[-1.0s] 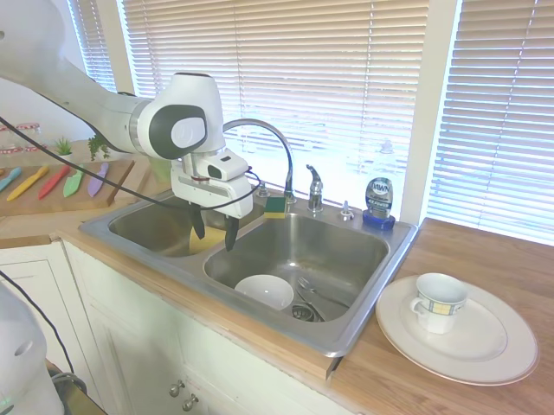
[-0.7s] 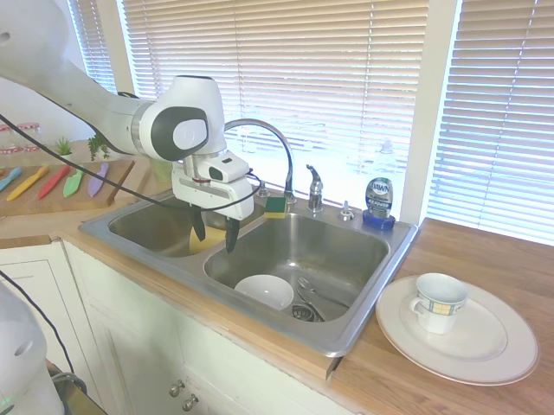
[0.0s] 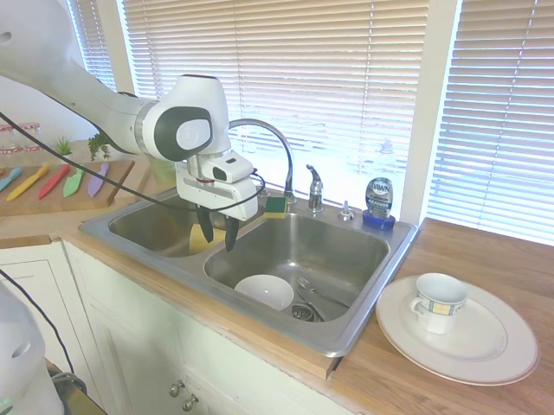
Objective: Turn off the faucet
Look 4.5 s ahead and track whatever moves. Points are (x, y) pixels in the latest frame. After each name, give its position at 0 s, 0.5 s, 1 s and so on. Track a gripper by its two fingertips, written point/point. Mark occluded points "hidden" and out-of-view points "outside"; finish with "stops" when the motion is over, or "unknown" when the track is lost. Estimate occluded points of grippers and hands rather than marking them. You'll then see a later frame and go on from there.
gripper: (233, 247)/(211, 237) (236, 238)/(222, 233) (261, 200)/(260, 200) (288, 179)/(288, 179) (304, 161)/(304, 161) (310, 157)/(310, 157) (312, 165)/(312, 165) (310, 174)/(310, 174) (304, 184)/(304, 184) (297, 195)/(297, 195)

